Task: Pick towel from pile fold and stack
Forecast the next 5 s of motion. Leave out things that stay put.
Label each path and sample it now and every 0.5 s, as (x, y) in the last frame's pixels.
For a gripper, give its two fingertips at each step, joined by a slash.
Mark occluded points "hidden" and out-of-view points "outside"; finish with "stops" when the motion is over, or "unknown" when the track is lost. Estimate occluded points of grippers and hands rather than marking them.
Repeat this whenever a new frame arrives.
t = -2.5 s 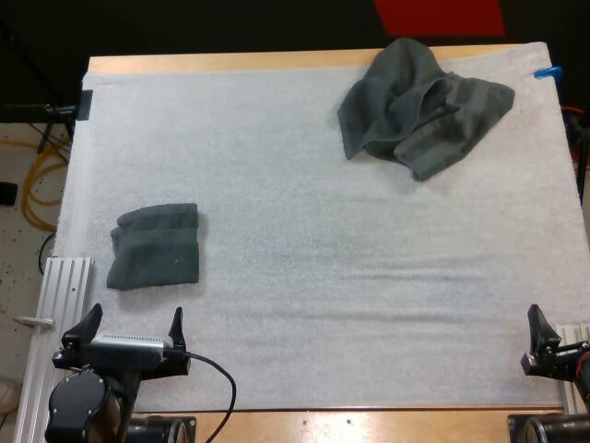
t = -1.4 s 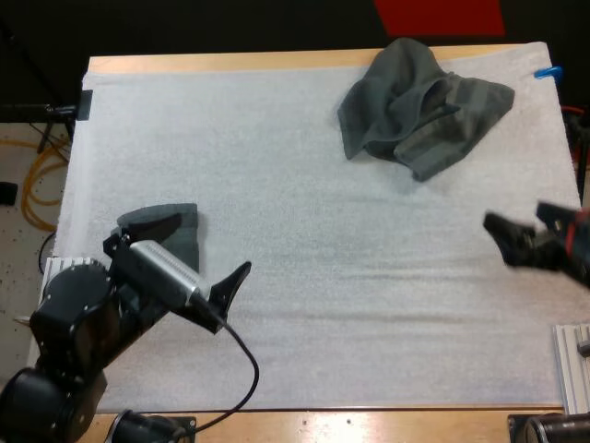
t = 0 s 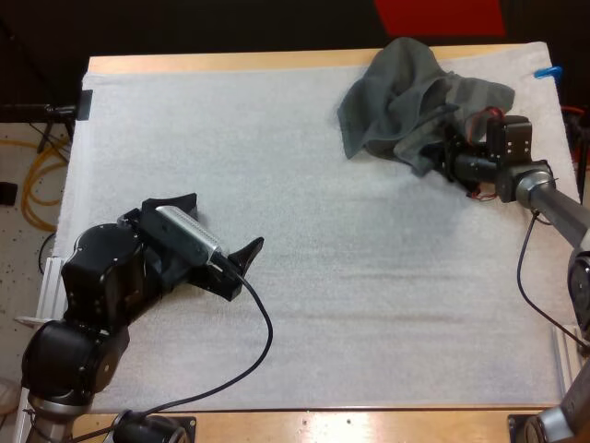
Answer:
dark grey towel: (442, 125) (475, 138) (484, 177) (363, 261) (392, 285) (373, 215) (369, 212) (369, 211) (371, 211) (376, 210) (468, 148)
robot's left gripper: (199, 203)/(260, 236) (214, 194)/(271, 236) (224, 230)/(274, 269) (223, 242)/(273, 279) (223, 242)/(273, 279) (223, 242)/(273, 279) (223, 242)/(273, 279) (223, 249)/(273, 285) (222, 256)/(272, 291) stops
robot's right gripper: (431, 147)/(437, 153) (468, 89)/(468, 89) (507, 126)/(507, 126) (394, 241)/(394, 241) (432, 217)/(433, 217) (344, 167)/(358, 158) (370, 194)/(405, 166) (376, 217)/(410, 198) (382, 224)/(397, 218) (405, 183)/(407, 182) (548, 86)/(551, 84)

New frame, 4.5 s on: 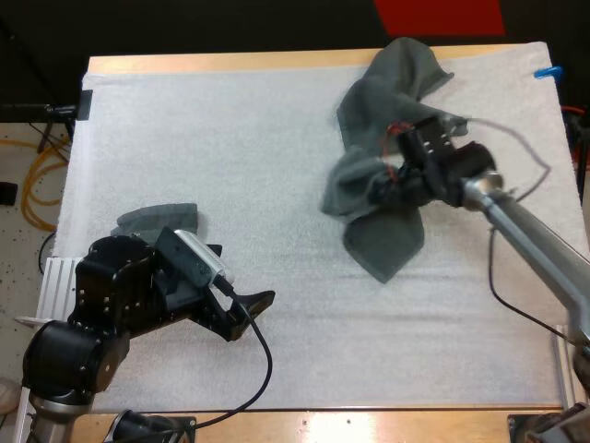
dark grey towel: (376, 210) (468, 148) (405, 210) (365, 245) (346, 259) (337, 268) (336, 269) (336, 270) (339, 276) (349, 292) (356, 298)
robot's left gripper: (222, 256)/(272, 291) (222, 256)/(272, 291) (222, 256)/(272, 291) (222, 256)/(272, 291) (222, 256)/(272, 291) (222, 254)/(272, 290) (215, 250)/(267, 285) (211, 250)/(265, 284) (213, 249)/(267, 282) (249, 231)/(299, 254) (325, 197)/(371, 234)
robot's right gripper: (405, 183)/(407, 182) (548, 86)/(551, 84) (437, 150)/(439, 148) (285, 271)/(286, 269) (281, 311)/(290, 277) (363, 216)/(392, 187) (395, 220)/(427, 203) (412, 220)/(424, 213) (433, 244)/(434, 243) (471, 306)/(472, 305) (474, 310)/(475, 309)

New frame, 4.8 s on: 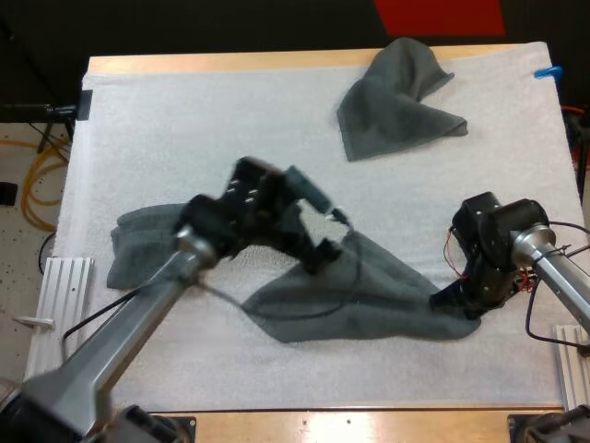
dark grey towel: (356, 297) (356, 298) (356, 298) (356, 297) (360, 269) (398, 188) (395, 311) (358, 281) (341, 249) (339, 245) (339, 245)
robot's left gripper: (302, 214)/(350, 245) (340, 189)/(383, 228) (338, 212)/(377, 249) (373, 247)/(375, 250) (362, 200)/(363, 201) (319, 160)/(322, 161) (303, 268)/(305, 269) (293, 207)/(295, 208) (277, 168)/(279, 168) (261, 143)/(294, 150) (222, 168)/(264, 180)
robot's right gripper: (474, 311)/(476, 310) (474, 310)/(475, 309) (474, 310)/(475, 309) (474, 310)/(475, 309) (482, 258)/(483, 257) (489, 184)/(491, 183) (495, 273)/(497, 272) (449, 215)/(450, 214) (418, 180)/(420, 179) (400, 142)/(435, 127) (442, 174)/(483, 157)

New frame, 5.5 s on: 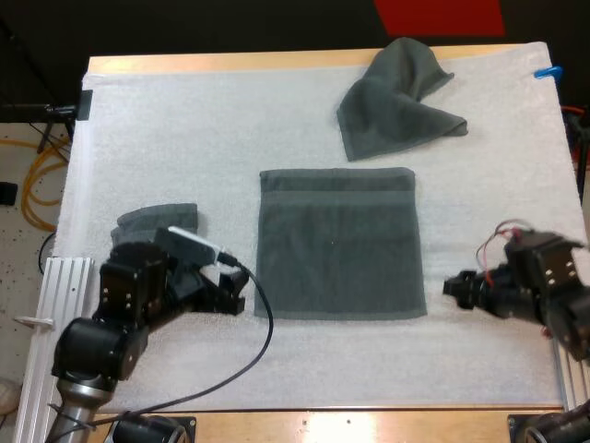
dark grey towel: (339, 245) (339, 245) (339, 245) (339, 245) (339, 245) (340, 249) (342, 254) (340, 238) (338, 227) stops
robot's left gripper: (207, 261)/(248, 269) (209, 271)/(249, 278) (211, 272)/(250, 279) (227, 288)/(270, 289) (256, 300)/(286, 296) (275, 308)/(281, 307) (266, 305)/(267, 305) (267, 239)/(267, 239) (276, 220)/(277, 220) (273, 209)/(283, 204) (259, 149)/(281, 148)
robot's right gripper: (452, 289)/(489, 281) (410, 304)/(439, 308) (412, 304)/(420, 305) (416, 304)/(417, 304) (415, 304)/(415, 304) (415, 304)/(415, 304) (433, 297)/(434, 297) (416, 239)/(417, 239) (422, 221)/(422, 221) (416, 206)/(433, 211) (420, 145)/(449, 139)

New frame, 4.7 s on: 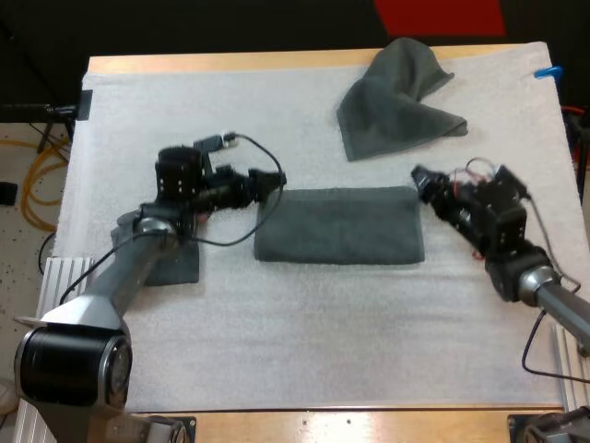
dark grey towel: (339, 226) (339, 226) (339, 226) (345, 226) (351, 226) (397, 222) (407, 222) (392, 223) stops
robot's left gripper: (274, 178)/(291, 170) (237, 160)/(273, 164) (224, 209)/(264, 214) (225, 216)/(264, 219) (227, 220)/(265, 224) (227, 220)/(265, 224) (227, 220)/(265, 224) (227, 220)/(265, 224) (256, 219)/(293, 223) (322, 222)/(358, 214) (351, 232)/(389, 216)
robot's right gripper: (418, 172)/(442, 177) (435, 150)/(468, 140) (445, 214)/(477, 205) (408, 229)/(433, 223) (401, 229)/(406, 229) (483, 208)/(484, 208) (406, 218)/(407, 217) (360, 222)/(376, 220) (347, 221)/(387, 202) (416, 236)/(471, 205) (459, 260)/(524, 230)

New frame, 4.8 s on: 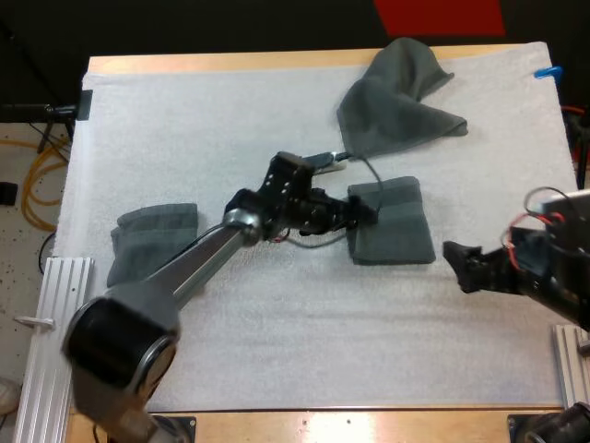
dark grey towel: (390, 222) (391, 222) (369, 220) (238, 210) (172, 222) (163, 235) stops
robot's left gripper: (347, 224)/(384, 211) (372, 241)/(402, 229) (384, 232)/(385, 231) (243, 196)/(244, 196) (159, 217)/(160, 216) (96, 235)/(138, 230) (87, 200)/(137, 196) (133, 188)/(187, 193) (105, 197)/(162, 201) (63, 290)/(127, 291) (75, 363)/(133, 360)
robot's right gripper: (448, 254)/(510, 223) (465, 263)/(531, 234) (465, 263)/(531, 234) (461, 247)/(528, 218) (454, 245)/(520, 216) (454, 245)/(520, 216) (438, 259)/(496, 225) (411, 230)/(464, 201) (527, 195)/outside (531, 262)/outside (529, 317)/outside

